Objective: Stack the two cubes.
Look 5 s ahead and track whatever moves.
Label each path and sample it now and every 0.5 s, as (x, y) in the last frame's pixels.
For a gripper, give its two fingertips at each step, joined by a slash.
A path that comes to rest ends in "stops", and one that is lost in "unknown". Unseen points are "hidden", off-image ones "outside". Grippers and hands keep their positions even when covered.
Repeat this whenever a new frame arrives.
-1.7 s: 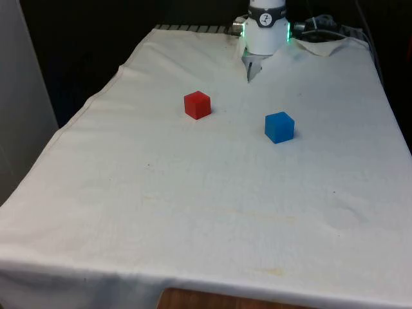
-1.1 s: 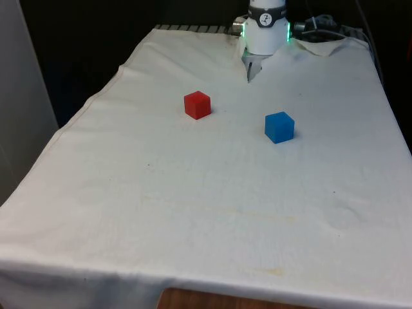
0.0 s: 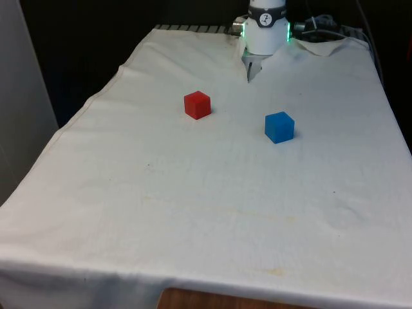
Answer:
black two-finger gripper: outside outside outside (210, 6)/(253, 13) (210, 24)/(251, 34) (212, 38)/(250, 48) (212, 43)/(249, 54) (211, 45)/(246, 56) (209, 45)/(243, 57) (203, 50)/(236, 61) (198, 59)/(230, 70)

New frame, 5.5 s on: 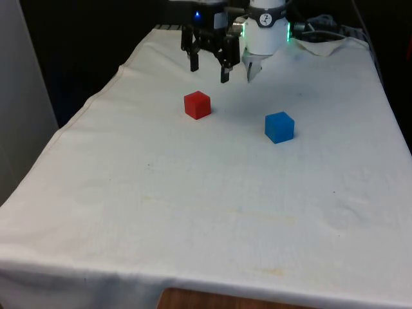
red cube: (197, 105) (197, 105) (197, 105) (197, 105) (197, 105) (197, 105) (195, 104) (194, 98) (193, 87) (193, 76) (199, 73)
black two-finger gripper: (194, 70)/(225, 82) (191, 72)/(220, 83) (190, 75)/(216, 88) (185, 85)/(210, 97) (182, 94)/(206, 106) (181, 99)/(202, 111) (182, 103)/(199, 112) (181, 98)/(198, 106) (180, 87)/(197, 95) (180, 77)/(198, 84) (185, 75)/(204, 82)

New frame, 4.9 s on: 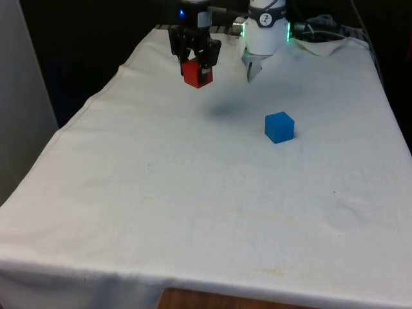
red cube: (197, 73) (206, 72) (215, 70) (223, 71) (231, 73) (242, 75) (256, 78) (272, 79) (287, 81) (303, 82) (307, 86)
black two-finger gripper: (183, 75)/(202, 82) (191, 75)/(212, 82) (200, 73)/(222, 81) (208, 75)/(232, 82) (216, 78)/(241, 84) (228, 81)/(254, 87) (242, 83)/(269, 89) (256, 84)/(284, 91) (272, 86)/(300, 92) (287, 87)/(316, 93) (291, 91)/(320, 96)

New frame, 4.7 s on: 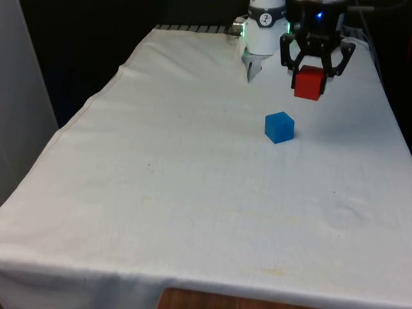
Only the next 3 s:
red cube: (310, 82) (305, 88) (294, 98) (283, 107) (280, 110) stops
black two-finger gripper: (293, 88)/(322, 93) (290, 93)/(319, 98) (279, 103)/(307, 107) (269, 111)/(295, 116) (260, 110)/(294, 116) (255, 105)/(296, 112) (254, 100)/(297, 108)

